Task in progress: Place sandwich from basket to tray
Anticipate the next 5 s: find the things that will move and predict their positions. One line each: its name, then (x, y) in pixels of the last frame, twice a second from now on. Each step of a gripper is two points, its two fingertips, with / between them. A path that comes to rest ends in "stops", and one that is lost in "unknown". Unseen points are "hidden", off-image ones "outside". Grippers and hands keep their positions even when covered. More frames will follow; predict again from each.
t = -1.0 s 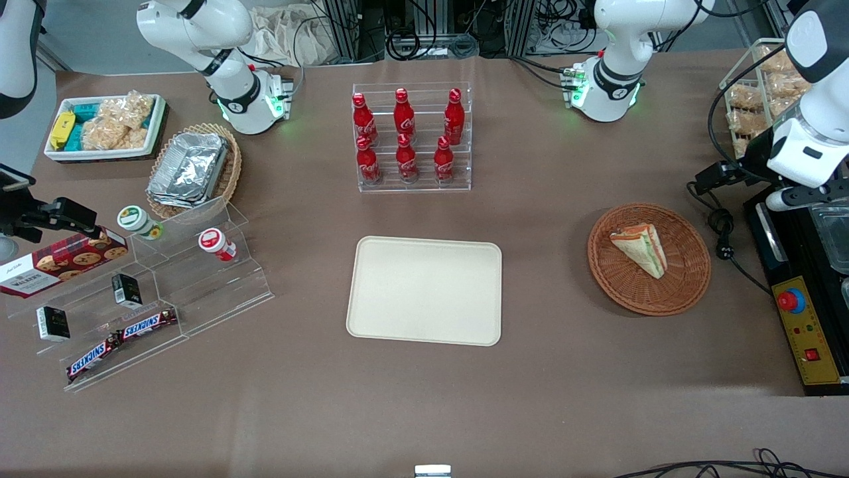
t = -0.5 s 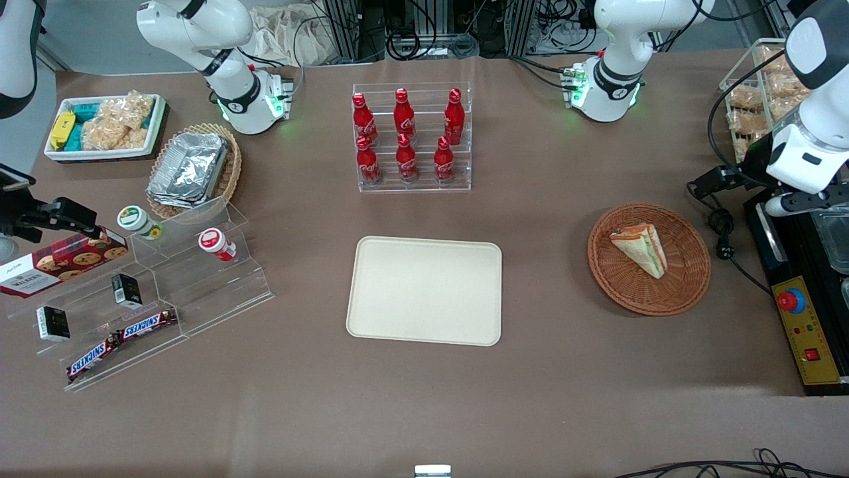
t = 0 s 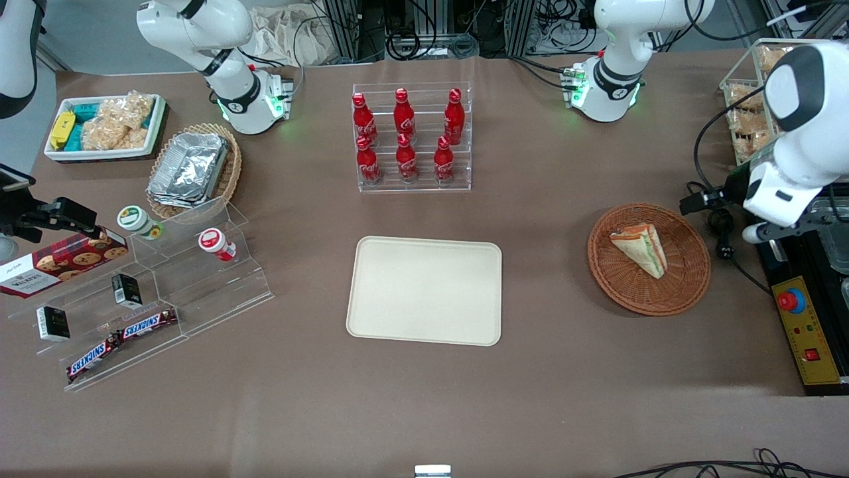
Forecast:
wrapped triangular sandwich: (642, 248) (642, 248) (642, 248) (642, 248) (643, 247) (664, 233) (699, 212) (610, 239) (521, 266) (498, 279) (486, 288)
gripper: (685, 217)/(726, 207) (666, 242)/(697, 224) (651, 251)/(677, 230) (642, 261)/(664, 240) (642, 259)/(654, 247) (661, 246)/(669, 239) (706, 214)/(712, 210) (606, 219)/(614, 219) (516, 254)/(523, 254) (488, 285)/(494, 285) (482, 289)/(490, 289)

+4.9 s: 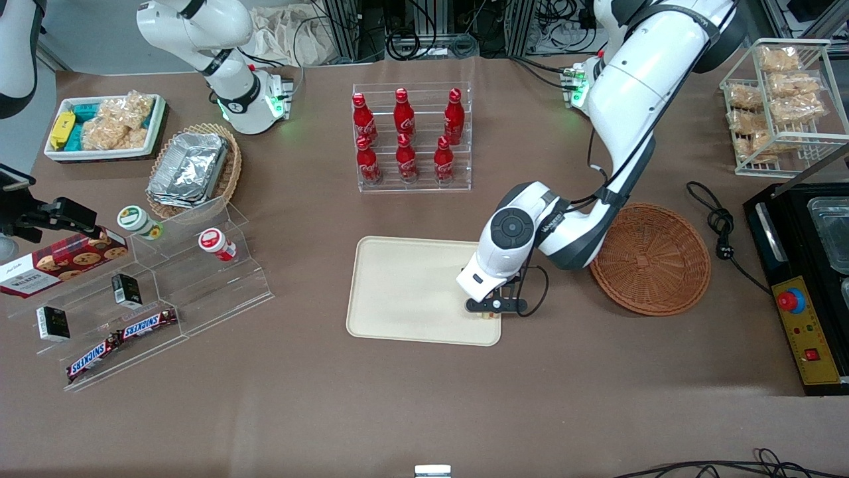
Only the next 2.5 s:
gripper: (482, 288)/(489, 288) (474, 289)/(501, 289) (511, 273)/(553, 268) (607, 234)/(657, 231) (685, 212)/(741, 213) (728, 204)/(786, 207)

